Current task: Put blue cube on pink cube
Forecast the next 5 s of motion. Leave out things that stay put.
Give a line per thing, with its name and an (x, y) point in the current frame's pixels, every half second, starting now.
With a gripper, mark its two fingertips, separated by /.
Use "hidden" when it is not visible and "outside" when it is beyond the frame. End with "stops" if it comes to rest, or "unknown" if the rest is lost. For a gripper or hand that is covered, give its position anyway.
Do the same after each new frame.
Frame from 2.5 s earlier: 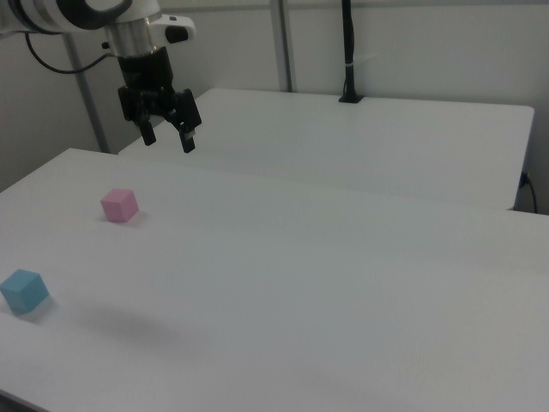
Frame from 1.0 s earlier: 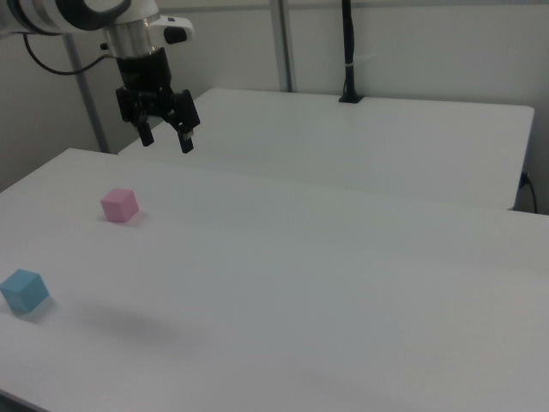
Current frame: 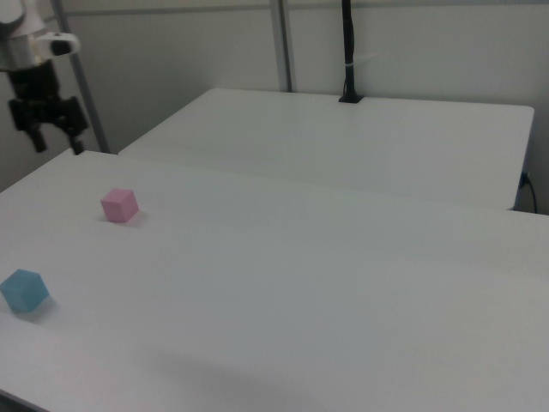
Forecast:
blue cube: (24, 291) (24, 291) (24, 291) (24, 291) (24, 291) (25, 292) (15, 275) (12, 240) (11, 198) (31, 176) (67, 171)
gripper: (79, 154)/(44, 151) outside (15, 247)/outside (28, 278)/outside (33, 286)/(5, 278) (34, 294)/(15, 288) (28, 287)/(9, 282) (1, 226)/outside (6, 189)/outside (48, 176)/(30, 172) (87, 168)/(68, 164)

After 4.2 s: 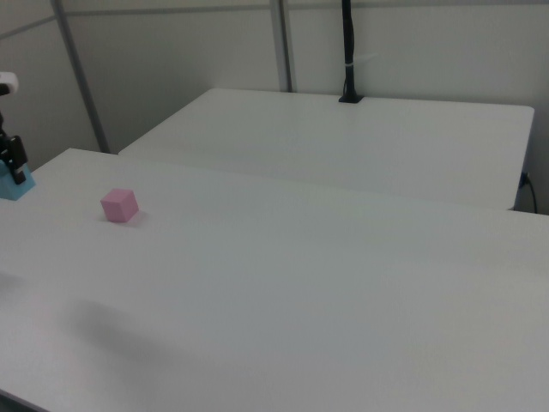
blue cube: (11, 179) (47, 174) (83, 168) (104, 175) (109, 178) (110, 180) (110, 183) stops
gripper: (20, 182)/outside (71, 172)/(53, 168) (97, 168)/(78, 164) (116, 177)/(98, 174) (122, 182)/(104, 179) (121, 181)/(103, 178) (122, 187)/(103, 184) (122, 186)/(95, 183) (120, 173)/(92, 170) (108, 117)/(78, 115) (156, 128)/(120, 127)

